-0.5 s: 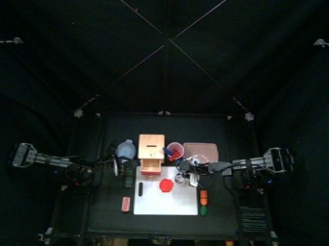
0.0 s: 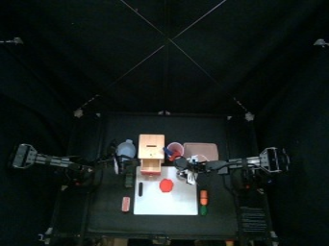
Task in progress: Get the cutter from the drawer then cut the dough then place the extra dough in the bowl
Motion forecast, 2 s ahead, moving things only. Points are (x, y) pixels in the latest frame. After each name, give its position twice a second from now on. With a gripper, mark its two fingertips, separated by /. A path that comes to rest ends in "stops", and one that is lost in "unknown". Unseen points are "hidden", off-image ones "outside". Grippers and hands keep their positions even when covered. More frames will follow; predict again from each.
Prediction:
round metal cutter: (181, 176) hidden hidden hidden (157, 162)
left gripper: (140, 163)/(140, 161) (135, 148)/(134, 145) (140, 138)/(139, 135) (147, 136)/(147, 133) (149, 136)/(149, 133)
right gripper: (178, 175)/(179, 173) (171, 175)/(172, 174) (158, 183)/(158, 181) (152, 179)/(152, 176) (152, 170)/(153, 167)

